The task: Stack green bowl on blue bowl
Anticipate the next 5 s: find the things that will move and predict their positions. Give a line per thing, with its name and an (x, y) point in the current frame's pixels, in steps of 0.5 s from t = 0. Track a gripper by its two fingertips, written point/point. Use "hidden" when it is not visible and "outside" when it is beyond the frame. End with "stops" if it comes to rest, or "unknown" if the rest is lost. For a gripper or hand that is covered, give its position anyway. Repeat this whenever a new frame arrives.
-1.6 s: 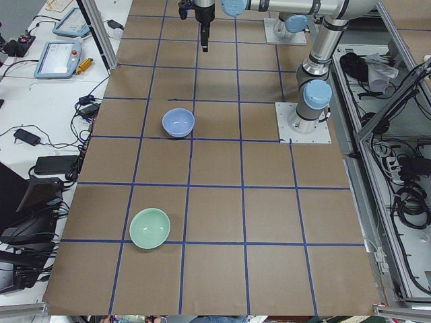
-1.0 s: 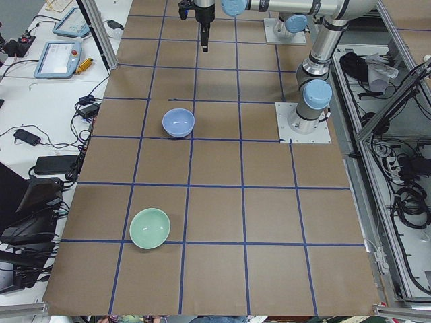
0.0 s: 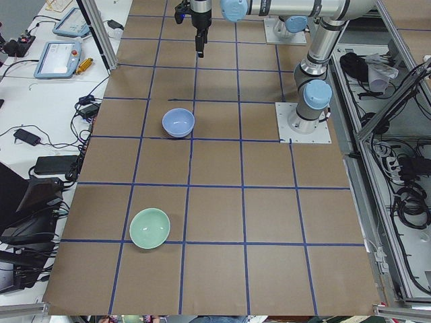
robot's left gripper: (199, 63)/(203, 49) (195, 88)/(202, 73) (193, 121)/(203, 104) (183, 159)/(198, 144) (172, 187)/(191, 175) (166, 210)/(187, 199) (163, 222)/(184, 214) (161, 225)/(183, 220) (162, 226)/(183, 222) stops

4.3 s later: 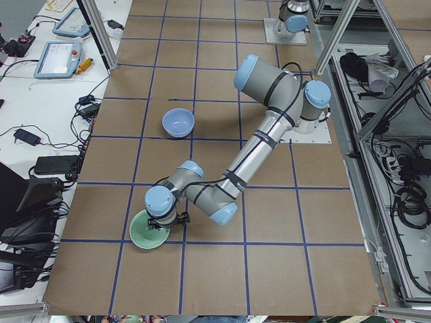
green bowl: (150, 228) (150, 228) (150, 228) (151, 228) (152, 229) (151, 228) (150, 227) (148, 213) (144, 181) (146, 147) (158, 124)
robot's left gripper: (161, 227)/(183, 223) (162, 228)/(182, 224) (164, 227)/(180, 225) (169, 226)/(174, 225) (171, 226)/(173, 225) (171, 226)/(172, 225) (170, 225)/(172, 225) (167, 219)/(168, 219) (159, 184)/(160, 184) (167, 145)/(168, 145) (183, 118)/(184, 118)

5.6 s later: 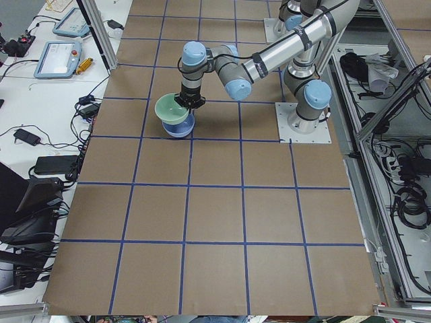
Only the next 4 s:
green bowl: (172, 109) (176, 117) (178, 120) stops
robot's left gripper: (189, 113)/(190, 113) (192, 116)/(193, 116) (186, 115)/(198, 116) (183, 111)/(201, 112) (183, 93)/(200, 88) (188, 71)/(201, 61) (199, 62)/(204, 49) (207, 53)/(208, 39) (208, 51)/(208, 37)

